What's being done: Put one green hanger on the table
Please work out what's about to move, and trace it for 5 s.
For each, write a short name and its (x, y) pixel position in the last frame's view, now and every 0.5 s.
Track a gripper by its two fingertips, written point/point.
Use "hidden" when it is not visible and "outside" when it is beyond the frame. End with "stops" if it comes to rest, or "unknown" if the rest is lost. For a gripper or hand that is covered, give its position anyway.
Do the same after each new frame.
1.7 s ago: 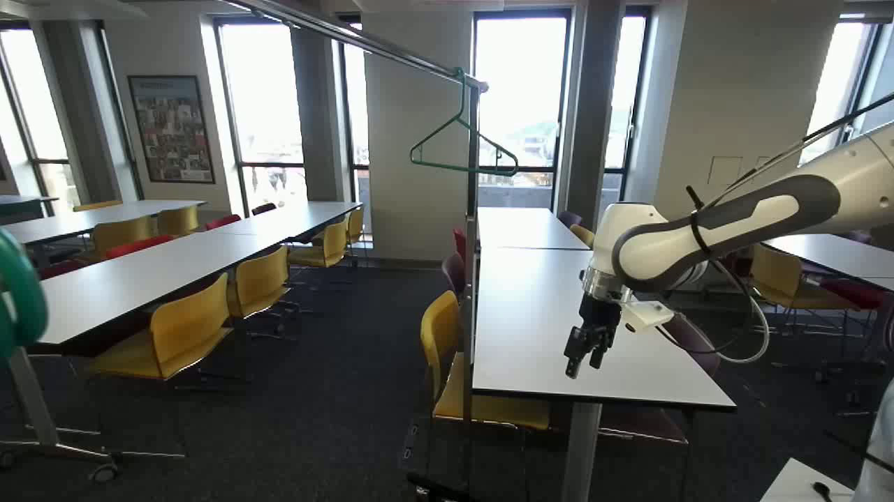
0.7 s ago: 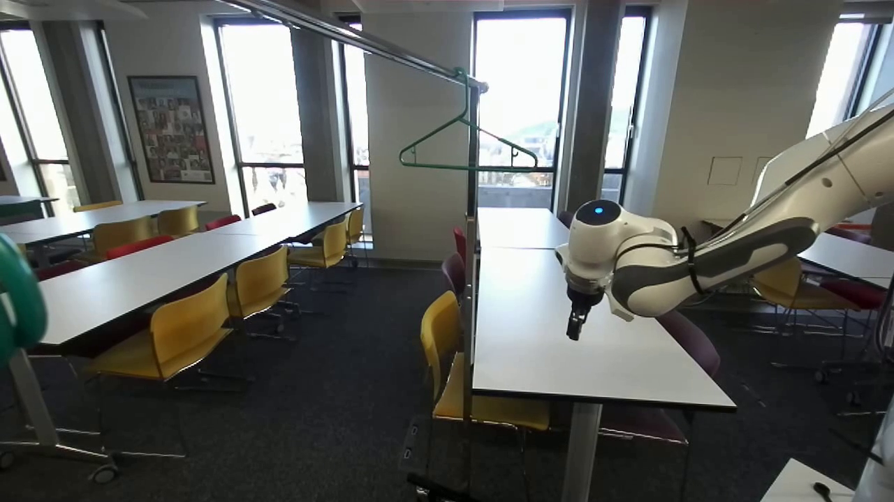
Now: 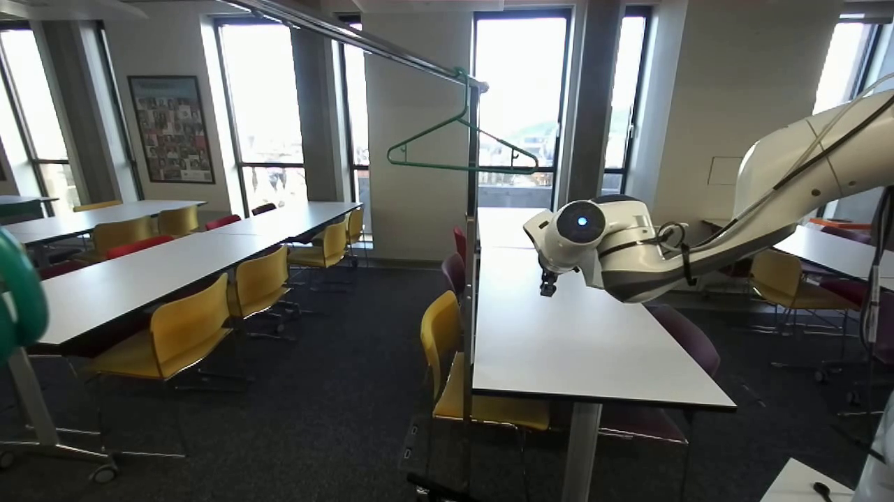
gripper: (546, 254)/(542, 287) (545, 251)/(541, 284) (544, 217)/(545, 251) (516, 184)/(522, 216) (499, 166)/(499, 197) (495, 175)/(488, 206) (492, 157)/(484, 188) (487, 147)/(480, 177) (477, 153)/(471, 185) (472, 160)/(468, 179) (470, 166)/(470, 169)

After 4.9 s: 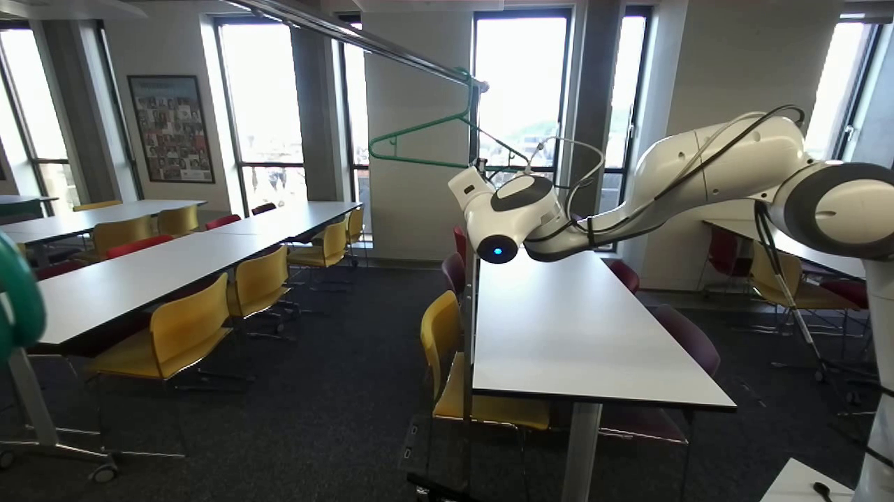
green plastic hanger: (455, 137) (456, 137) (456, 138) (458, 138) (459, 138) (457, 136) (461, 122) (472, 136) (485, 173) (499, 211) (527, 242)
gripper: (470, 166)/(470, 169) (471, 165)/(469, 171) (473, 156)/(468, 181) (474, 155)/(469, 181) (472, 163)/(470, 171) (467, 165)/(467, 169) (468, 155)/(467, 159) (487, 144)/(486, 148) (500, 200)/(500, 204) (513, 235)/(512, 239) (531, 268)/(529, 272)

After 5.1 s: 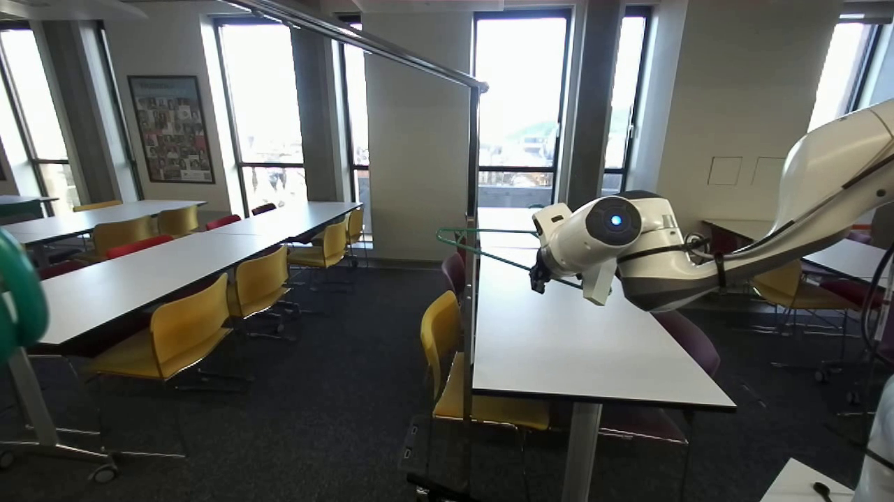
green plastic hanger: (531, 247) (565, 265) (574, 277) (580, 288) (586, 298) (588, 305) (591, 312) (592, 319) (592, 327) (592, 335) (592, 345)
gripper: (532, 271)/(531, 274) (556, 284)/(554, 287) (590, 297)/(587, 299) (584, 299)/(581, 301) (570, 307)/(567, 308) (575, 313)/(573, 314) (581, 327)/(579, 328) (580, 326)/(577, 327) (580, 334)/(577, 335) (579, 343)/(577, 344) (580, 353)/(577, 354)

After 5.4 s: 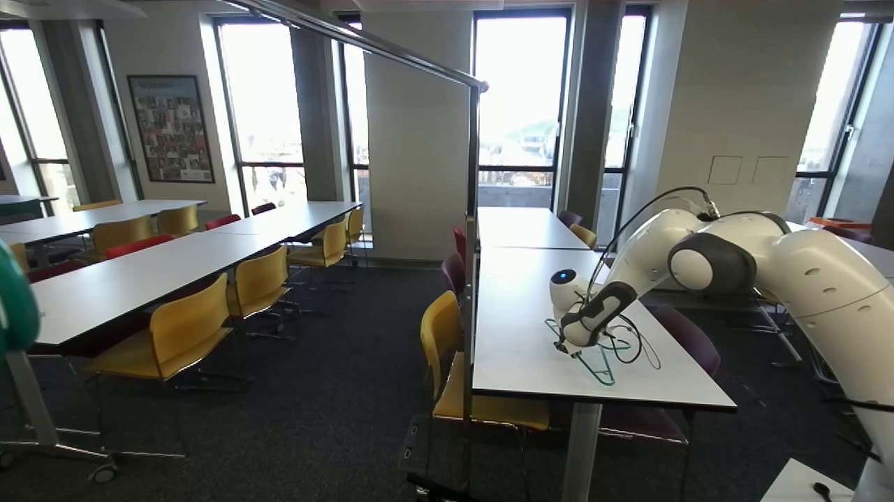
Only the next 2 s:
gripper: (577, 355)/(574, 356) (581, 352)/(567, 358) (582, 343)/(559, 354) (575, 350)/(554, 364) (581, 368)/(565, 386)

